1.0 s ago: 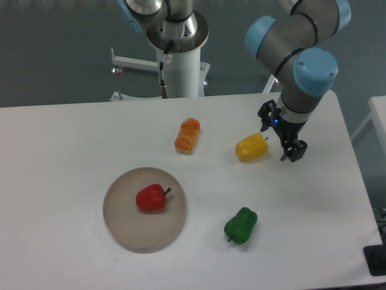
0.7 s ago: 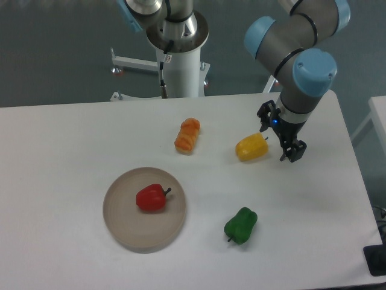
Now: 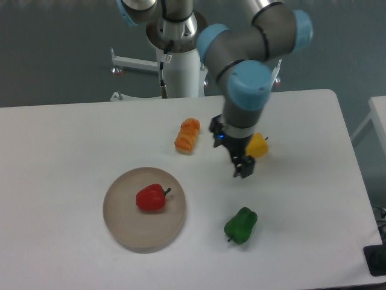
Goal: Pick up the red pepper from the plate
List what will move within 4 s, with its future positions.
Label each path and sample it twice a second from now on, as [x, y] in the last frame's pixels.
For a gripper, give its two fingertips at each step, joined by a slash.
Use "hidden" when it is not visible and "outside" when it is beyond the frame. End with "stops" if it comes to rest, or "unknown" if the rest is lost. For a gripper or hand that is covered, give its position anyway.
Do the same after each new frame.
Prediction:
red pepper: [151, 198] [151, 198] [151, 198] [151, 198] [153, 196] [176, 186] [219, 166] [256, 149] [270, 142]
gripper: [241, 172]/[222, 145] [190, 188]/[172, 162] [165, 201]/[151, 174] [155, 205]/[144, 177] [154, 207]/[148, 192] [172, 199]/[166, 190] [218, 176]/[210, 168] [268, 154]/[260, 147] [278, 148]/[271, 139]

